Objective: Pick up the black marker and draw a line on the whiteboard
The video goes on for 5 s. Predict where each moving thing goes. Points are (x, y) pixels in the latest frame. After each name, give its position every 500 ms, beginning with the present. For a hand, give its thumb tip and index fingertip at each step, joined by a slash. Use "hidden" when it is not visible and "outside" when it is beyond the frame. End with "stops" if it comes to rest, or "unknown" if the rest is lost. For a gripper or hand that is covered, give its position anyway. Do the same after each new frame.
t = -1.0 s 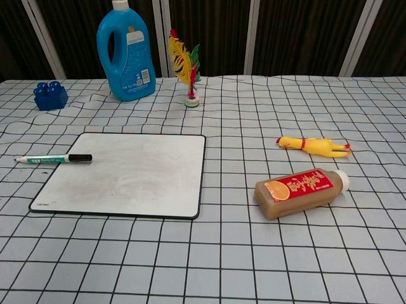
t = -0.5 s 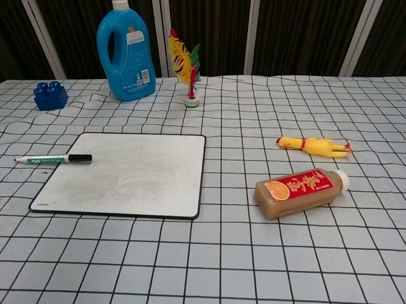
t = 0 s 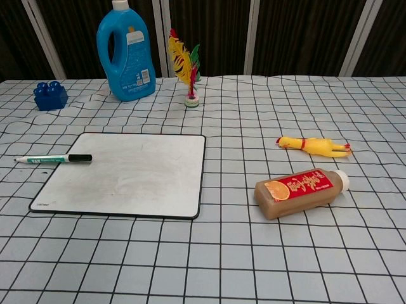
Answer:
white and green marker with black cap: (54, 159) (54, 159) (54, 159) (54, 159) (63, 150) (86, 127) (129, 111) (166, 127) (173, 134) (174, 136) (169, 139)
robot hand with orange thumb: outside (16, 154)/(27, 131) (46, 161)/(55, 144) (58, 164)/(64, 151) (67, 155)/(69, 144) (87, 131)/(86, 120) (132, 116)/(129, 104) (168, 132)/(166, 120) (175, 139)/(173, 127) (176, 141)/(174, 130) (171, 144)/(169, 132)

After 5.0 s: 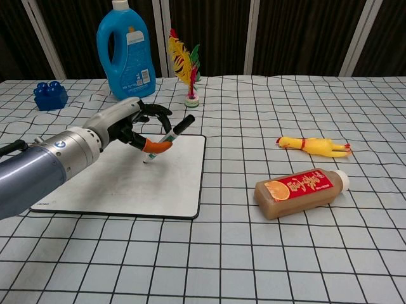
white and green marker with black cap: (169, 139) (149, 124) (147, 111) (156, 126) (163, 136) (168, 136) (161, 141) (138, 145) (103, 113) (62, 135) (41, 155)
robot hand with orange thumb: (171, 144)/(169, 132) (151, 129)/(148, 117) (149, 117)/(145, 104) (158, 131)/(154, 119) (166, 141)/(162, 129) (170, 140)/(167, 129) (163, 146)/(159, 134) (141, 150)/(137, 137) (106, 120)/(101, 105) (63, 143)/(65, 129) (43, 161)/(46, 149)

